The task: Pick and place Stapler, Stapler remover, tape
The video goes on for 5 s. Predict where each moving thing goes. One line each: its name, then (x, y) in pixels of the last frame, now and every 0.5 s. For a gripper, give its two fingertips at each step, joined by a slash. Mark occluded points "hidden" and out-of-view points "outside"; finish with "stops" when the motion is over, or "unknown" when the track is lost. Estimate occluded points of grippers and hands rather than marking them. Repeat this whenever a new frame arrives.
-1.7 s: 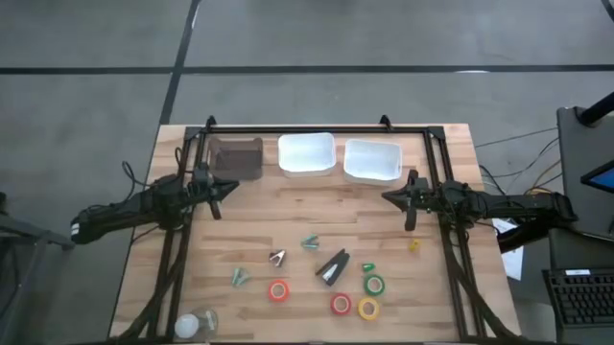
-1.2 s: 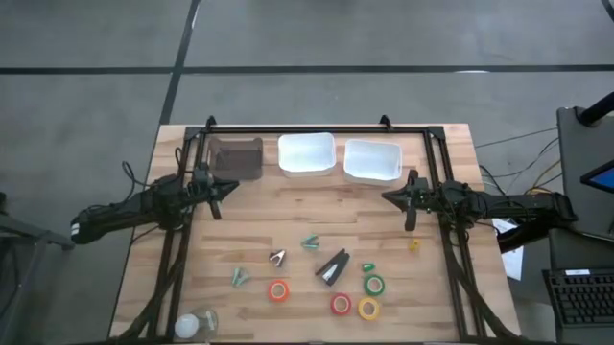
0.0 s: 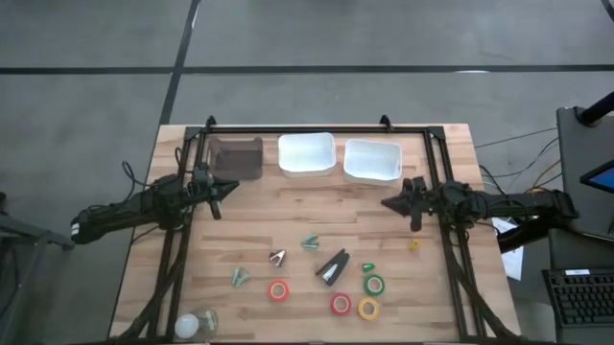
robot's right gripper: (380, 205)/(380, 205) (384, 231)/(384, 231) (391, 250)/(391, 250) (404, 255)/(404, 255) (410, 257)/(409, 252) (416, 253)/(410, 242) (418, 250)/(411, 240) (415, 246)/(412, 242) (413, 245)/(411, 242) (399, 229)/(397, 225) (373, 187)/(373, 183)

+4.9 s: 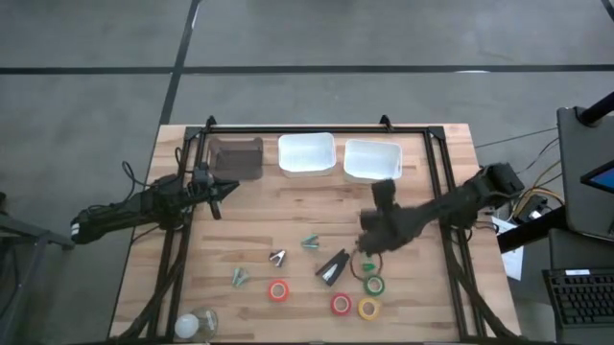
robot's right gripper: (379, 197)/(378, 193) (365, 168)/(367, 164) (378, 166)/(380, 163) (374, 166)/(378, 160) (365, 167)/(373, 157) (339, 206)/(341, 191) (337, 235)/(336, 221) (360, 263)/(357, 249) (367, 270)/(365, 256) (366, 269)/(364, 256) (363, 254)/(362, 242)

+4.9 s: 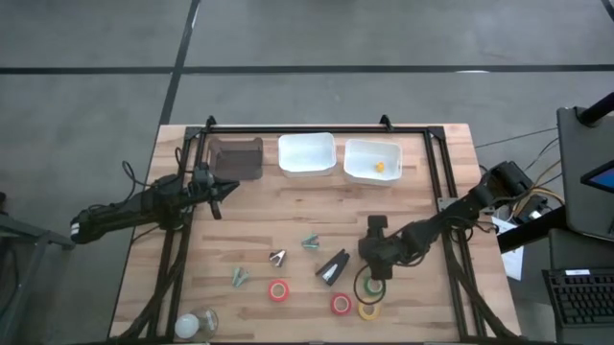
robot's right gripper: (363, 253)/(363, 241) (366, 259)/(365, 247) (365, 257)/(365, 249) (360, 239)/(360, 236) (357, 191)/(358, 187) (368, 168)/(370, 165) (368, 174)/(371, 170) (363, 173)/(369, 166) (348, 202)/(350, 192) (340, 245)/(338, 234) (327, 263)/(324, 253)

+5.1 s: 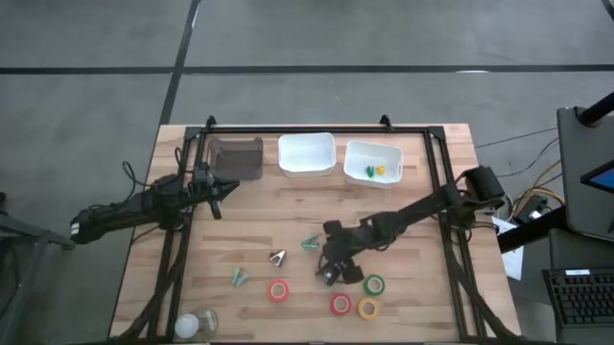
black stapler: (333, 267) (333, 267) (336, 257) (344, 229) (356, 186) (362, 168) stops
robot's right gripper: (326, 267)/(323, 257) (328, 267)/(325, 259) (332, 256)/(332, 255) (340, 225)/(340, 223) (350, 179)/(351, 177) (367, 161)/(368, 159) (366, 159)/(367, 157) (365, 164)/(367, 162) (364, 165)/(367, 160) (357, 177)/(360, 171) (356, 205)/(356, 197)

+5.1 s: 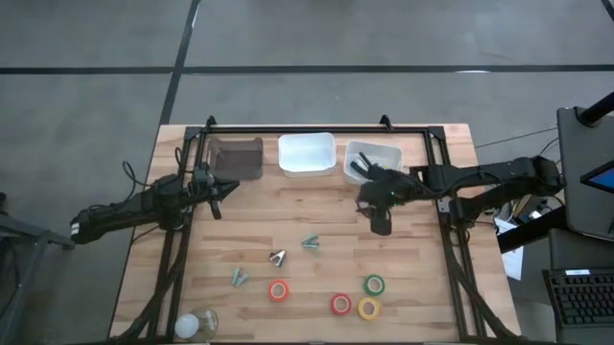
green tape roll: (374, 285) (374, 285) (374, 285) (375, 284) (375, 284) (376, 284) (374, 281) (362, 271) (344, 245) (326, 212) (323, 188)
robot's right gripper: (357, 211)/(356, 203) (362, 235)/(361, 228) (368, 261)/(367, 253) (373, 279)/(371, 269) (373, 281)/(372, 272) (373, 279)/(372, 274) (372, 276)/(372, 273) (359, 265)/(358, 262) (337, 237)/(337, 234) (323, 206)/(323, 203) (323, 164)/(324, 161)

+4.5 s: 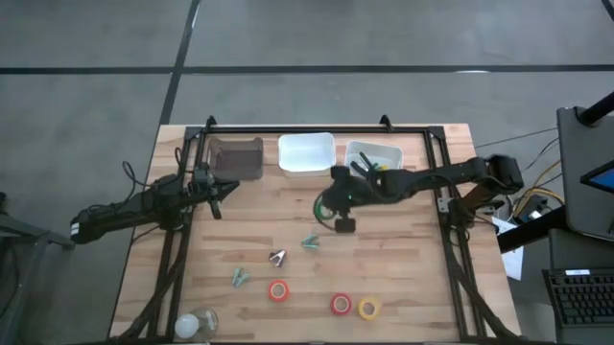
green tape roll: (325, 209) (323, 187) (320, 165) (319, 155) stops
robot's right gripper: (323, 203)/(323, 200) (324, 161)/(325, 158) (321, 144)/(322, 141) (319, 151)/(320, 148) (319, 153)/(320, 150) (319, 155)/(321, 148) (323, 161)/(325, 154) (330, 200)/(329, 192) (351, 241)/(348, 234) (361, 274)/(358, 266) (367, 297)/(364, 289)

